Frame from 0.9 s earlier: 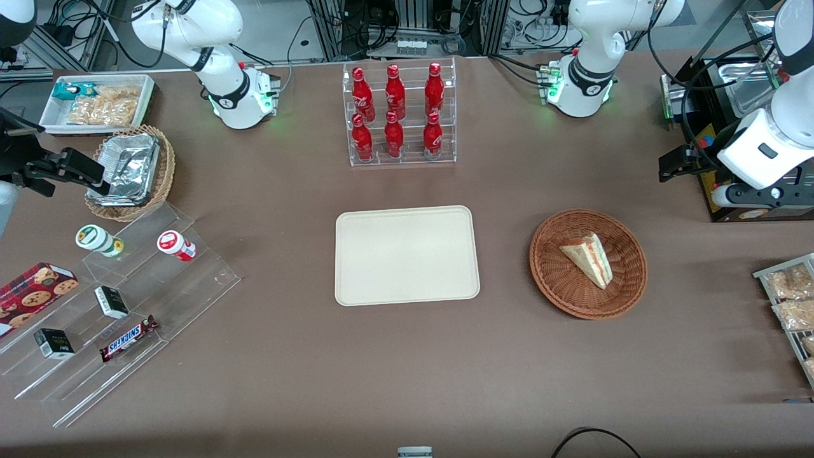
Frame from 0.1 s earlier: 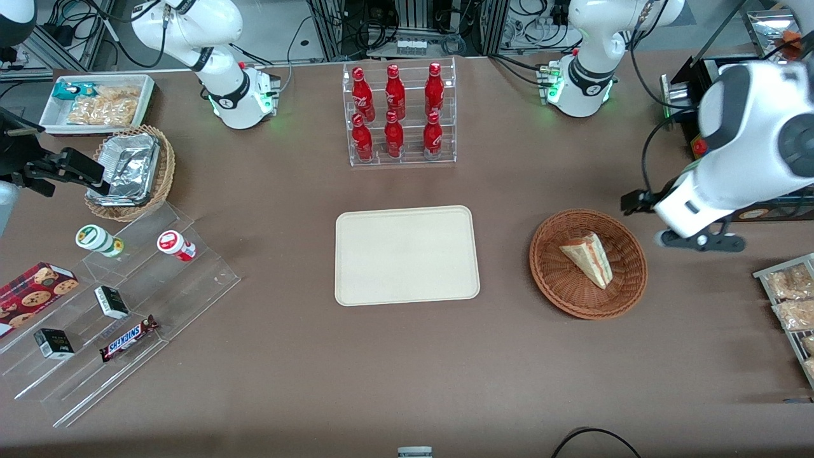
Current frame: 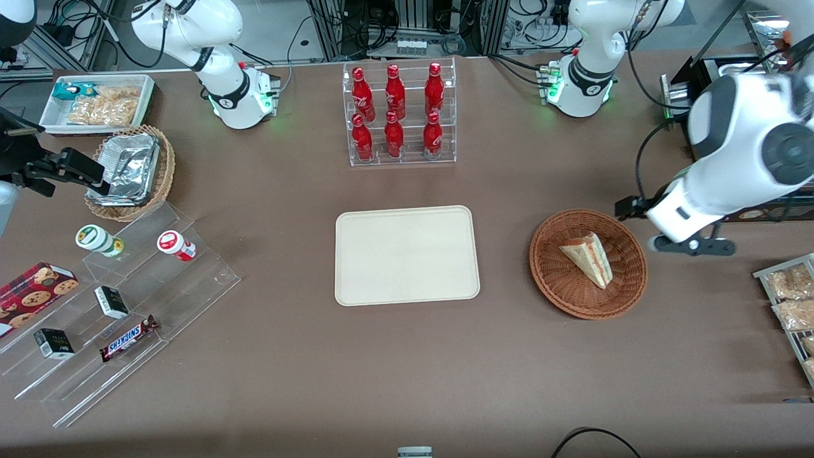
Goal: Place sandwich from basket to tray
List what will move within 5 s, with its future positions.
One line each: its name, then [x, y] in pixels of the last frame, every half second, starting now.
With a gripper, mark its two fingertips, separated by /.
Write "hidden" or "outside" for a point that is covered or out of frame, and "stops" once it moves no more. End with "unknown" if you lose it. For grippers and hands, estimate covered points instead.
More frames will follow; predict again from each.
triangular sandwich: [589, 260] [589, 260] [589, 260] [589, 260] [589, 260] [589, 262] [575, 263] [528, 261] [469, 263] [423, 257] [404, 252]
gripper: [621, 217]/[666, 219] [596, 233]/[635, 229] [591, 240]/[622, 224] [585, 253]/[605, 227] [578, 258]/[597, 233] [582, 255]/[591, 242] [579, 250]/[584, 245] [526, 238]/[532, 236] [463, 246]/[469, 245] [418, 242]/[423, 241] [398, 236]/[404, 235]

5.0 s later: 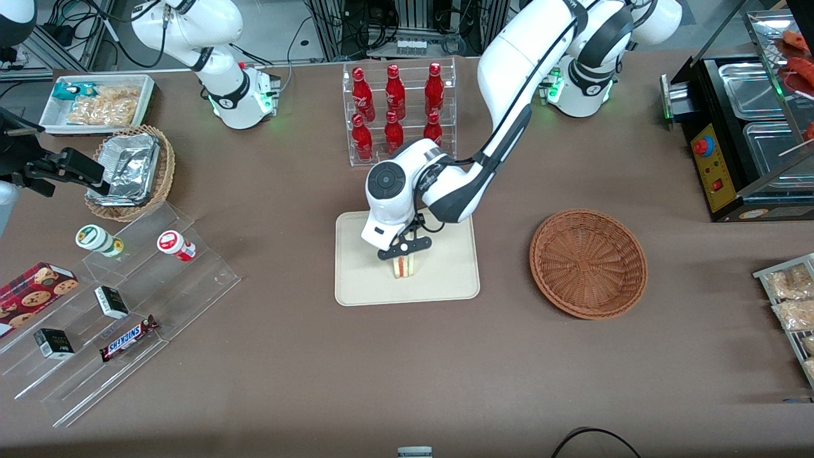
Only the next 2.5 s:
gripper: [399, 237]/[404, 235] [390, 244]/[413, 237] [397, 242]/[433, 232] [465, 244]/[504, 237] [553, 227]/[596, 228] [629, 199]/[676, 201]

